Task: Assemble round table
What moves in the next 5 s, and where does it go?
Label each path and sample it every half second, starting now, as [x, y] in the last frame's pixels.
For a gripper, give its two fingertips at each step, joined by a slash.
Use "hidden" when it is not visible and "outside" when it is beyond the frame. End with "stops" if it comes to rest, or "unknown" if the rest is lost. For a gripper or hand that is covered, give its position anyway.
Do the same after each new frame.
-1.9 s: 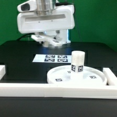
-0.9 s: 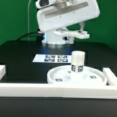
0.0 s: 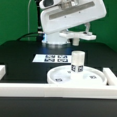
white cross-shaped table base: [78, 36] [78, 37] [78, 41] [78, 43] [78, 44] [78, 46] [77, 47] [77, 46] stops
white cylindrical table leg: [78, 65] [78, 65] [78, 65] [77, 65] [77, 65] [76, 65] [75, 65] stops
white round tabletop: [77, 78] [77, 78] [77, 78] [77, 78] [77, 78] [76, 78] [75, 78] [73, 77] stops
gripper: [73, 41]/[84, 38] [73, 42]/[85, 38] [74, 46]/[86, 42] [73, 48]/[85, 45] [75, 50]/[87, 46] [74, 51]/[86, 48] [70, 52]/[87, 48] [68, 50]/[88, 46] [59, 41]/[80, 37] [59, 41]/[79, 37] [57, 36]/[77, 33]

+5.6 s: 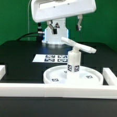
white cross-shaped table base: [78, 46] [78, 46] [78, 46] [78, 46] [78, 46] [77, 46] [76, 47] [75, 47] [70, 47] [66, 47] [62, 48]
white cylindrical table leg: [74, 65] [74, 65] [74, 65] [74, 65] [74, 65] [73, 65] [73, 65] [72, 65] [68, 65] [65, 65] [62, 65]
white round tabletop: [73, 77] [73, 77] [73, 77] [73, 77] [73, 77] [73, 77] [72, 77] [71, 77] [67, 77] [64, 77] [61, 77]
gripper: [57, 34]/[76, 31] [66, 35]/[85, 34] [65, 36]/[85, 36] [66, 38]/[86, 38] [68, 42]/[88, 42] [66, 47]/[87, 47] [66, 47]/[86, 47] [68, 47]/[82, 47] [63, 48]/[77, 47] [62, 48]/[76, 46] [56, 49]/[69, 47]

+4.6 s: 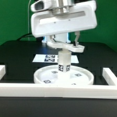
white cross-shaped table base: [66, 48] [61, 48] [59, 48] [58, 48] stops
white cylindrical table leg: [64, 65] [61, 65] [58, 64] [58, 64] stops
white round tabletop: [64, 77] [61, 77] [58, 77] [57, 77] stops
gripper: [59, 48]/[73, 46] [56, 49]/[69, 47] [54, 50]/[64, 48] [53, 50]/[63, 48] [50, 38]/[62, 34] [49, 40]/[65, 37] [49, 39]/[69, 37] [49, 39]/[67, 37] [51, 40]/[66, 38] [51, 46]/[67, 44] [49, 48]/[66, 46]

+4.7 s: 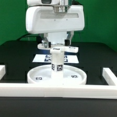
white cross-shaped table base: [58, 48] [58, 48] [57, 48] [58, 49] [57, 49] [60, 49] [64, 50] [66, 50] [69, 50] [71, 50] [71, 50]
white cylindrical table leg: [57, 64] [57, 64] [57, 64] [57, 65] [57, 65] [60, 65] [64, 65] [65, 65] [68, 65] [70, 65] [70, 65]
white round tabletop: [57, 77] [57, 77] [57, 77] [57, 77] [57, 77] [60, 77] [63, 77] [65, 77] [68, 77] [70, 77] [70, 77]
gripper: [50, 47]/[66, 45] [49, 48]/[65, 46] [52, 48]/[63, 47] [51, 48]/[63, 47] [50, 48]/[63, 47] [56, 49]/[67, 48] [59, 49]/[68, 48] [63, 49]/[68, 48] [71, 49]/[70, 48] [73, 42]/[74, 41] [73, 39]/[76, 37]

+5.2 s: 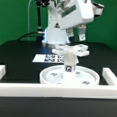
white cross-shaped table base: [71, 50] [71, 50] [71, 50] [71, 50] [71, 50] [71, 50] [71, 50] [70, 50] [70, 49] [69, 49] [66, 49]
white cylindrical table leg: [70, 65] [70, 65] [70, 65] [70, 65] [70, 65] [70, 65] [70, 65] [70, 65] [69, 65] [69, 65] [66, 65]
white round tabletop: [70, 77] [70, 77] [70, 77] [70, 77] [70, 77] [70, 77] [70, 77] [69, 77] [69, 77] [68, 77] [66, 77]
gripper: [72, 41]/[82, 40] [72, 41]/[91, 39] [70, 41]/[90, 39] [68, 40]/[86, 37] [68, 42]/[80, 38] [70, 42]/[75, 38] [71, 49]/[72, 44] [70, 52]/[72, 47] [69, 52]/[71, 47] [69, 51]/[71, 48] [63, 51]/[70, 48]

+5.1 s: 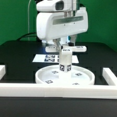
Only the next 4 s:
white cross-shaped table base: [66, 49] [70, 50] [78, 50] stops
white cylindrical table leg: [65, 65] [69, 65] [78, 65] stops
white round tabletop: [65, 77] [68, 77] [77, 77] stops
gripper: [61, 51]/[70, 48] [63, 51]/[76, 49] [72, 50]/[85, 50] [72, 50]/[85, 50] [75, 50]/[83, 51] [78, 50]/[80, 51] [79, 49]/[77, 52] [80, 49]/[77, 52] [80, 43]/[78, 45]

